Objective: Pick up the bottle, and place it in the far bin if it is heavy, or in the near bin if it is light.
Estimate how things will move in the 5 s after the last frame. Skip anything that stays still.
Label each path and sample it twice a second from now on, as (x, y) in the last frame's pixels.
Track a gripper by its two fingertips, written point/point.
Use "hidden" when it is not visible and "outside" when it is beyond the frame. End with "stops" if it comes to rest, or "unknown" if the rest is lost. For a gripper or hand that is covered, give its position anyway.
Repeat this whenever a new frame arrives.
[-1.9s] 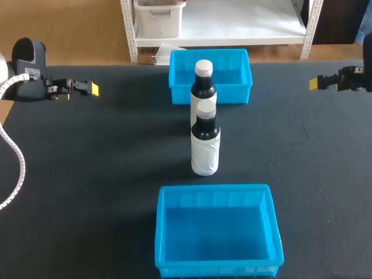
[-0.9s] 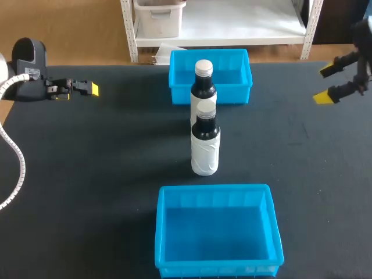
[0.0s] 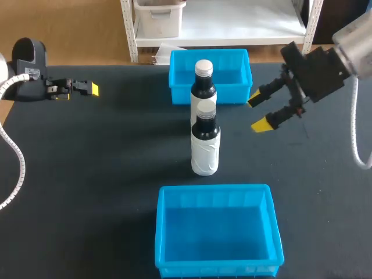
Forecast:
dark bottle with wrinkled white label: (206, 139) (206, 139) (206, 139) (206, 139) (206, 139) (206, 139) (222, 133) (255, 126) (279, 118) (303, 110) (302, 88)
robot's right gripper: (254, 128)/(250, 105) (231, 134)/(227, 110) (211, 137)/(209, 114) (203, 139)/(203, 116) (201, 136)/(201, 116) (201, 131)/(201, 119) (217, 119)/(217, 109) (250, 113)/(249, 102) (283, 105)/(280, 93) (304, 97)/(298, 85) (300, 76)/(297, 65)

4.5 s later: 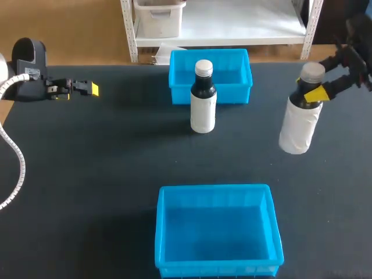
dark bottle with wrinkled white label: (303, 110) (302, 88) (284, 53) (250, 40) (226, 39) (210, 47) (193, 55) (191, 57) stops
robot's right gripper: (304, 97)/(298, 85) (300, 76)/(297, 65) (279, 39)/(280, 29) (242, 21)/(244, 11) (214, 24)/(216, 15) (194, 32)/(196, 24) (184, 44)/(187, 35) (185, 49)/(189, 40) (208, 43)/(216, 26) (251, 47)/(253, 29) (252, 68)/(248, 49)

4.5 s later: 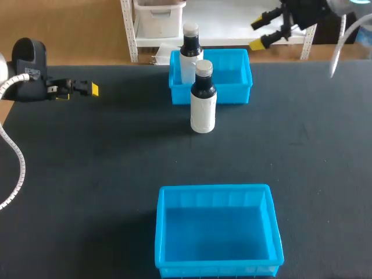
dark bottle with smooth white label: (203, 98) (203, 98) (203, 98) (203, 98) (203, 98) (203, 98) (204, 99) (221, 89) (251, 88) (281, 87) (311, 86)
robot's right gripper: (251, 47)/(253, 29) (252, 68)/(248, 49) (232, 86)/(229, 66) (216, 91)/(215, 69) (205, 93)/(204, 72) (199, 92)/(198, 73) (198, 87)/(198, 78) (217, 76)/(217, 66) (262, 66)/(262, 57) (305, 60)/(304, 50) (312, 71)/(307, 59)

